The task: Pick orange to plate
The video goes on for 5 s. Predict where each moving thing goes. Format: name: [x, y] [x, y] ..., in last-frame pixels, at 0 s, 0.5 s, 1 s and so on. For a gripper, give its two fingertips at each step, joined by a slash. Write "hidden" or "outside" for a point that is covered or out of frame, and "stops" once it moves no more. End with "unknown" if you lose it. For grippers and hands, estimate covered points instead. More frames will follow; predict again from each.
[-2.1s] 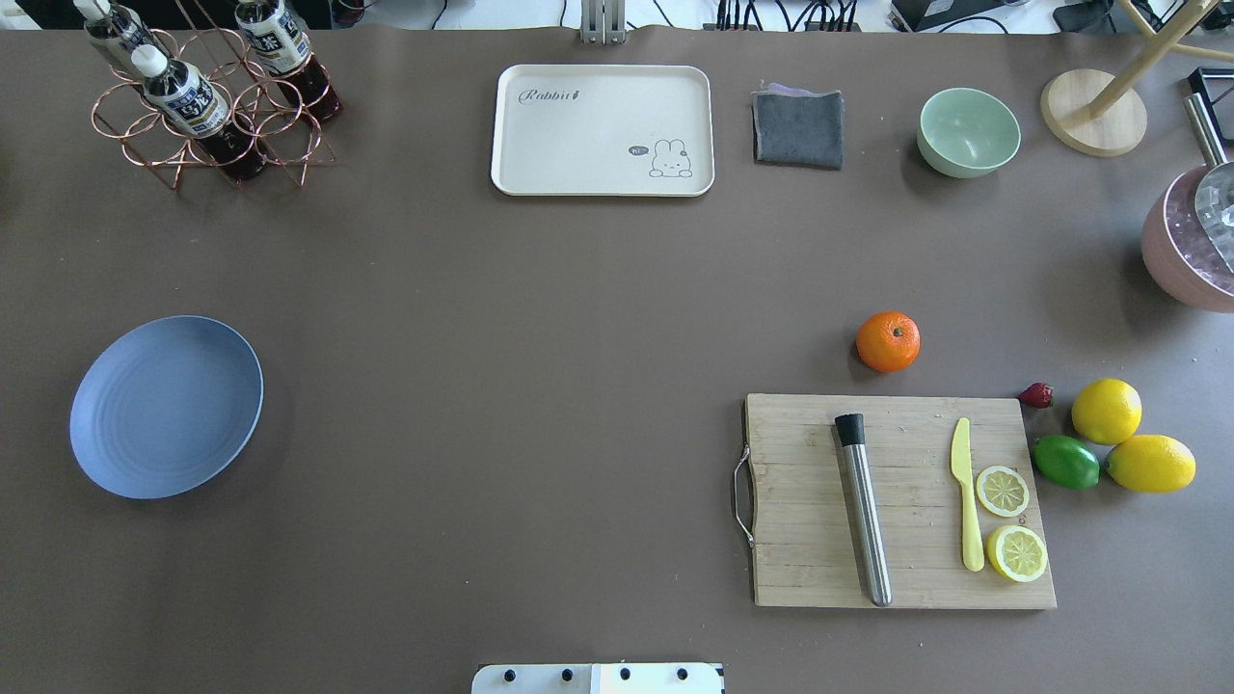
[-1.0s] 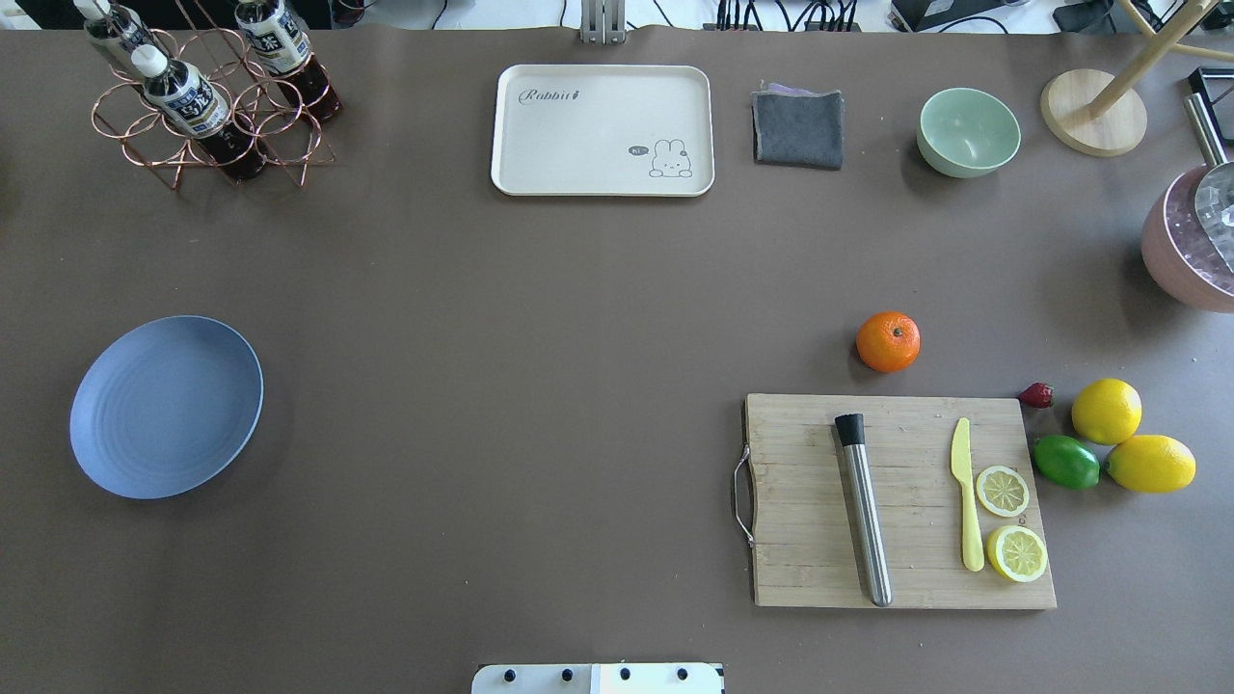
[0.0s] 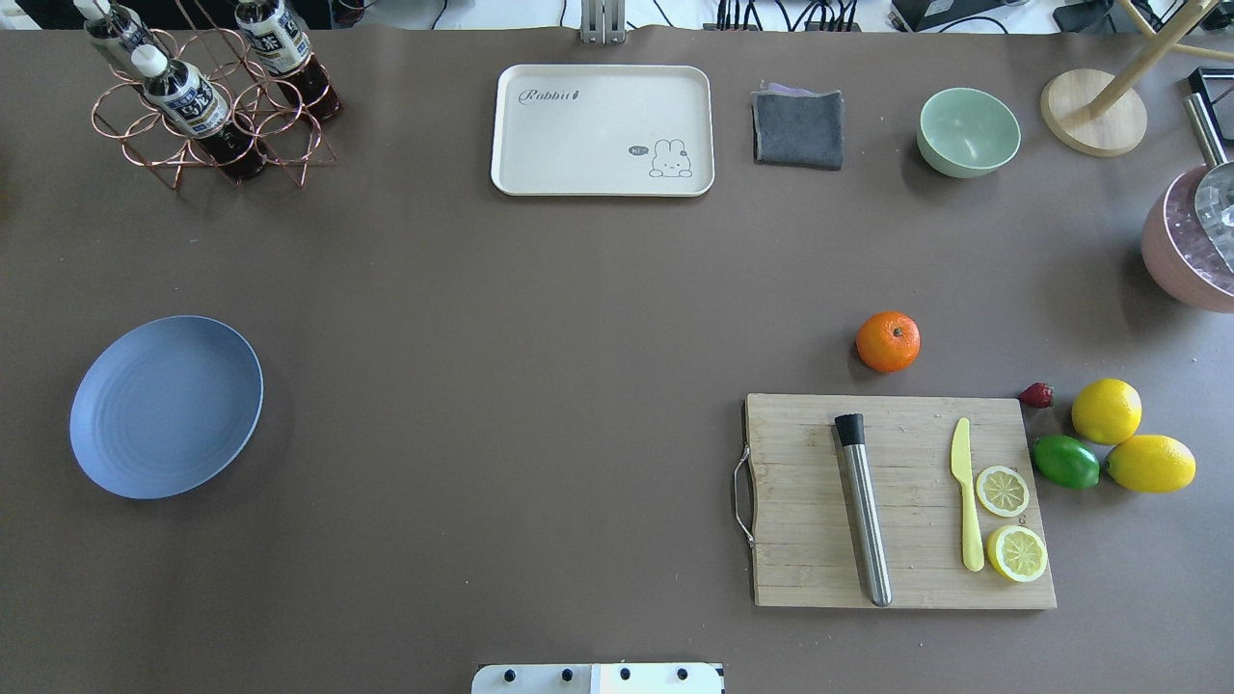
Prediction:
blue plate: [166, 407] [166, 407] [166, 407] [166, 407] [166, 407] [166, 407] [166, 407] [166, 407] [167, 406] [206, 389] [325, 394]
robot's left gripper: outside outside outside outside outside outside outside/[57, 366] [64, 373]/[118, 378] [100, 379]/[127, 382] [125, 378]/[131, 379] [237, 353]/[240, 353]
robot's right gripper: outside outside outside outside outside outside outside outside outside outside [1213, 310]/outside

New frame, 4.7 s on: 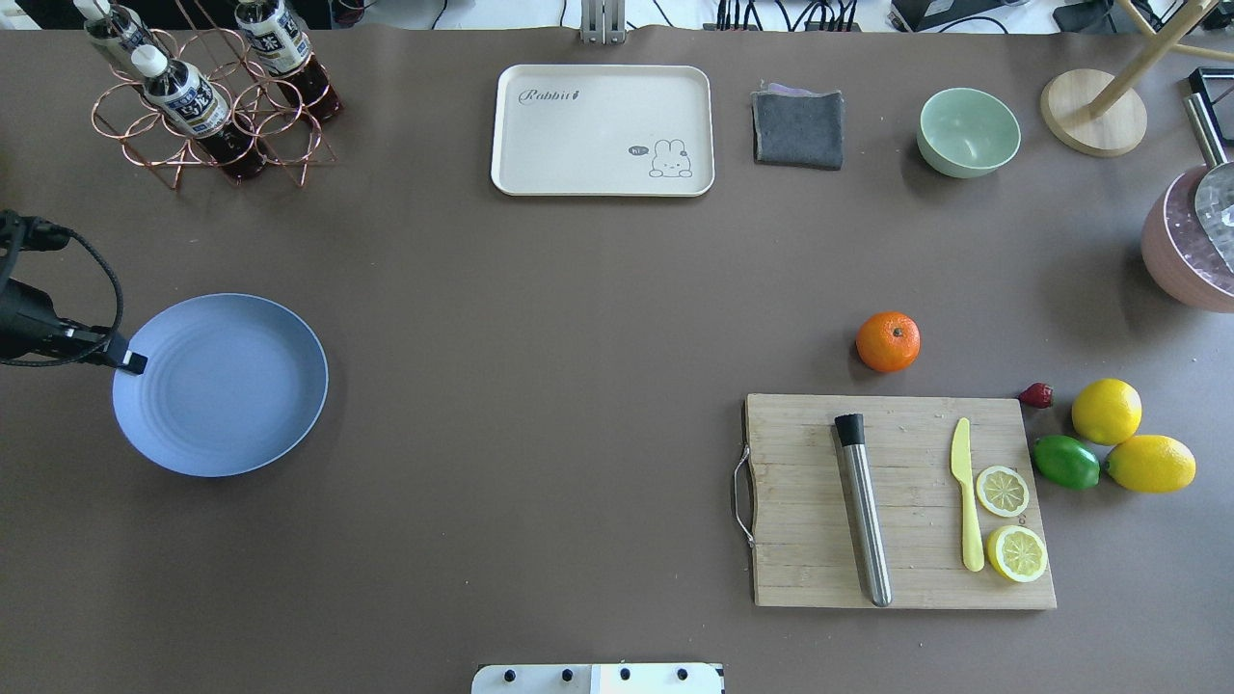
blue plate: [220, 384] [380, 400] [533, 417] [602, 445] stops
orange: [887, 341] [887, 341] [887, 341] [887, 341] [887, 341] [887, 341] [888, 341] [860, 333] [739, 372] [642, 430] [622, 449]
robot's left gripper: [143, 366]/[148, 366] [297, 364]/[301, 364] [449, 414]/[453, 413] [516, 445]/[520, 445] [527, 452]/[531, 451] [527, 448]/[531, 447] [515, 447]/[539, 443] [493, 430]/[540, 420] [386, 370]/[435, 363] [344, 351]/[392, 346] [329, 356]/[378, 351]
robot's right gripper: outside [1146, 299]/[1210, 287] [972, 312]/[1039, 305] [900, 342]/[966, 331] [874, 345]/[938, 333] [855, 343]/[919, 332] [855, 343]/[917, 332] [843, 332]/[896, 324] [710, 352]/[767, 348] [598, 433]/[658, 429] [593, 443]/[652, 439]

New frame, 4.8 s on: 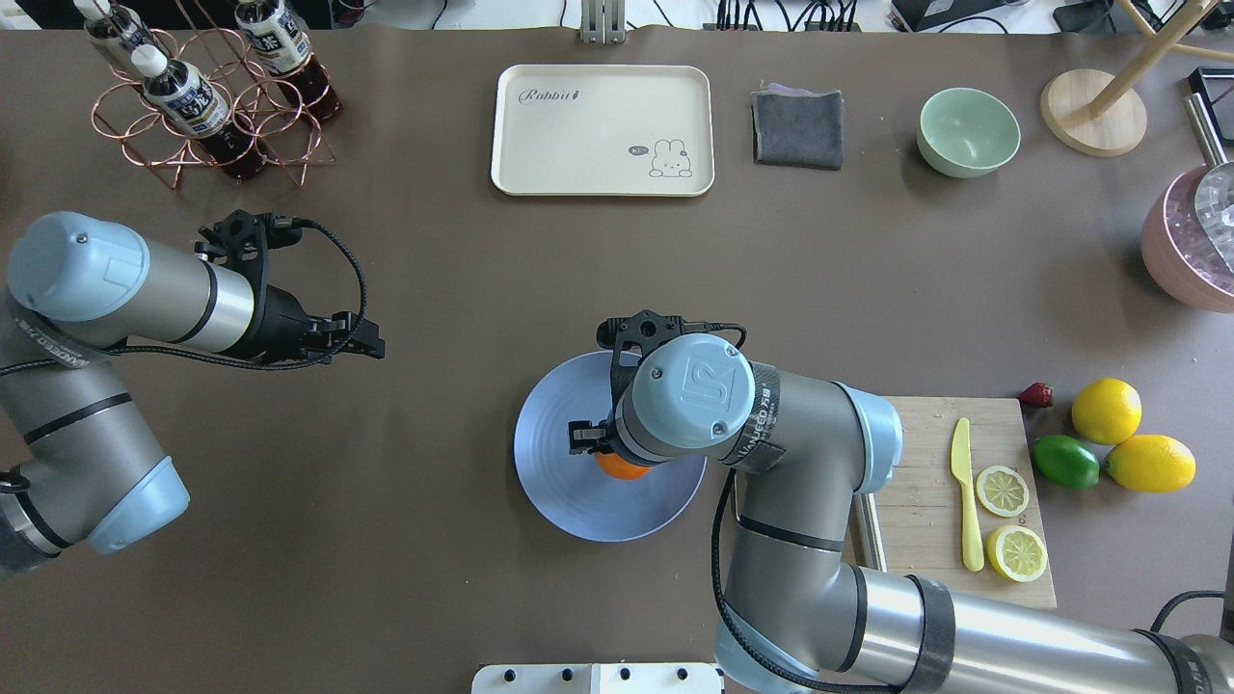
robot's left gripper: [334, 354]/[383, 349] [327, 357]/[375, 352] [324, 355]/[373, 350] [272, 329]/[321, 322] [42, 318]/[90, 318] outside outside outside outside outside outside
robot's right gripper: [593, 442]/[653, 438] [593, 444]/[652, 440] [584, 440]/[652, 436] [644, 350]/[717, 351] [951, 255]/[1019, 240] outside outside outside outside outside outside

